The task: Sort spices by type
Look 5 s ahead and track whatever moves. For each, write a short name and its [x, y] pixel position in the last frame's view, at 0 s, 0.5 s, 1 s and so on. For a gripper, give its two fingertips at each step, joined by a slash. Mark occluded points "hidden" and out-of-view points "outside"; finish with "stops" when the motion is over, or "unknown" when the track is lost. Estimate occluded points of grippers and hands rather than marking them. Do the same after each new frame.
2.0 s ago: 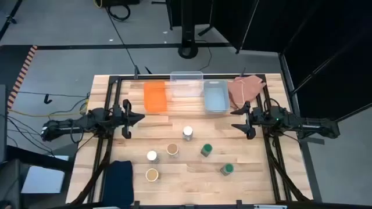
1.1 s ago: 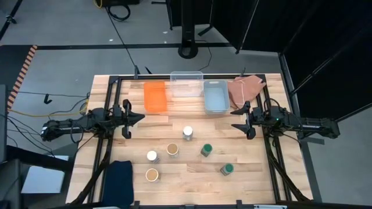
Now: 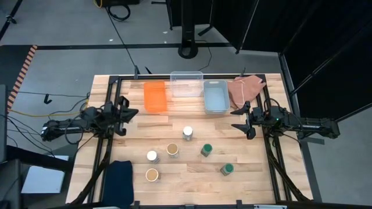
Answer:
robot's left gripper: [138, 111]/[138, 111] [138, 110]/[138, 110] [138, 109]/[138, 109] [136, 106]/[136, 106] [136, 104]/[136, 104] [136, 103]/[136, 103] [135, 103]/[135, 103] [136, 104]/[136, 104] [137, 104]/[137, 104] stops
robot's right gripper: [231, 124]/[230, 113] [231, 124]/[230, 113] [231, 124]/[230, 113] [237, 119]/[234, 109] [242, 111]/[238, 103] [241, 102]/[240, 95] [267, 90]/[264, 78] [227, 112]/[227, 96] [213, 135]/[212, 119] [211, 156]/[207, 142] [207, 159]/[202, 144]

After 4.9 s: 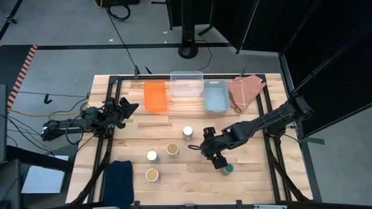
robot's right gripper: [207, 159]/[202, 145] [206, 158]/[201, 145] [207, 159]/[202, 147] [206, 156]/[203, 148] [203, 147]/[201, 139] [202, 112]/[204, 104] [193, 92]/[196, 85] [190, 78]/[195, 73] [191, 81]/[197, 78] [192, 82]/[198, 79] [192, 85]/[198, 82]

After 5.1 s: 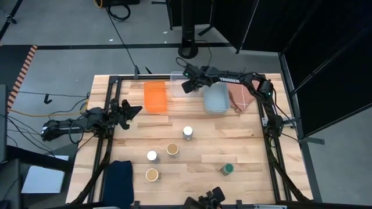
robot's left gripper: [142, 107]/[142, 107] [142, 107]/[142, 107] [142, 107]/[142, 107] [140, 109]/[140, 109] [122, 100]/[119, 104] [123, 79]/[122, 85] [164, 100]/[164, 107] [161, 112]/[161, 122] [170, 137]/[168, 148] [171, 143]/[170, 155] [173, 140]/[172, 152]
robot's right gripper: [192, 85]/[198, 82] [191, 86]/[198, 82] [189, 87]/[197, 82] [187, 78]/[195, 71] [193, 65]/[200, 56] [223, 64]/[228, 54] [240, 88]/[241, 77] [246, 104]/[246, 92] [253, 111]/[252, 98] [256, 109]/[256, 96] [257, 108]/[256, 95]

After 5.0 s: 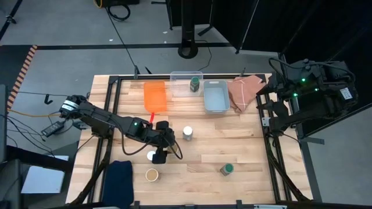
tan-lidded spice jar: [173, 150] [173, 150] [173, 150] [173, 150] [173, 150] [173, 150] [173, 150] [173, 150] [173, 150] [173, 147] [174, 143]

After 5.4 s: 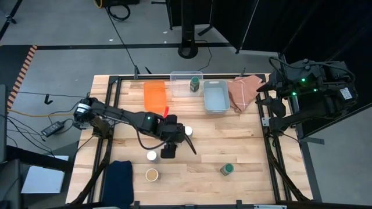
tan-lidded spice jar: [175, 139] [174, 129] [170, 114] [160, 96] [154, 83] [150, 76] [151, 80] [151, 85] [150, 86] [151, 83] [151, 82]
robot's left gripper: [178, 133]/[178, 144] [173, 122]/[174, 134] [168, 105]/[170, 116] [157, 86]/[161, 96] [148, 72]/[154, 81] [147, 67]/[153, 75] [150, 77]/[155, 84] [150, 84]/[155, 91] [150, 81]/[154, 88] [149, 76]/[154, 83] [150, 76]/[155, 84]
robot's right gripper: [255, 103]/[256, 92] [255, 103]/[256, 92] [255, 103]/[256, 92] [255, 103]/[256, 92] [255, 103]/[256, 92] [254, 102]/[255, 91] [254, 99]/[256, 89] [253, 97]/[256, 87] [252, 94]/[255, 85] [249, 95]/[253, 85] [247, 95]/[251, 86]

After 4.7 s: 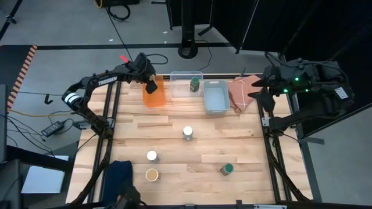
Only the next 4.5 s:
robot's left gripper: [150, 76]/[154, 83] [150, 74]/[155, 83] [148, 73]/[153, 83] [147, 73]/[152, 83] [162, 82]/[164, 92] [171, 104]/[169, 116] [163, 125]/[160, 138] [159, 138]/[155, 152] [154, 143]/[148, 157] [155, 143]/[148, 157]

